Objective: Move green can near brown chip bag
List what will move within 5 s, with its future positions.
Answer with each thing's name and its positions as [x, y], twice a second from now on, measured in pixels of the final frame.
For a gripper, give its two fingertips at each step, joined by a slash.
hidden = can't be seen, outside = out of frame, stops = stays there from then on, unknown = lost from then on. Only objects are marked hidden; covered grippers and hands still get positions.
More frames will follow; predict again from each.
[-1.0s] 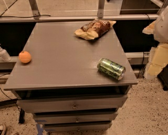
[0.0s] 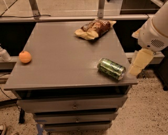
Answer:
green can: [111, 69] [111, 69] [111, 69] [111, 68] [111, 65] [110, 61] [111, 59] [111, 56] [113, 51] [112, 42] [111, 36]
robot gripper: [130, 76]/[132, 35] [118, 79]/[125, 43] [111, 83]/[120, 50] [107, 84]/[117, 55] [107, 77]/[114, 54] [107, 70]/[112, 54] [107, 66]/[112, 53] [108, 64]/[113, 50] [110, 59]/[115, 45] [109, 49]/[114, 35] [109, 42]/[112, 29]

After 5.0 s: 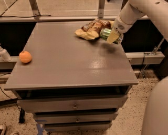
green can: [111, 36] [108, 35] [103, 35] [100, 36] [98, 37] [96, 38] [96, 38] [96, 38] [97, 39] [97, 38] [97, 37]
brown chip bag: [95, 29] [94, 29] [92, 28] stops
robot gripper: [109, 42]/[112, 29] [105, 42]/[109, 28] [99, 41]/[103, 28] [97, 42]/[101, 29] [95, 43]/[99, 30] [93, 44]/[98, 30] [92, 46]/[99, 27] [92, 47]/[100, 24] [94, 46]/[101, 23] [100, 43]/[107, 19] [108, 40]/[118, 16]

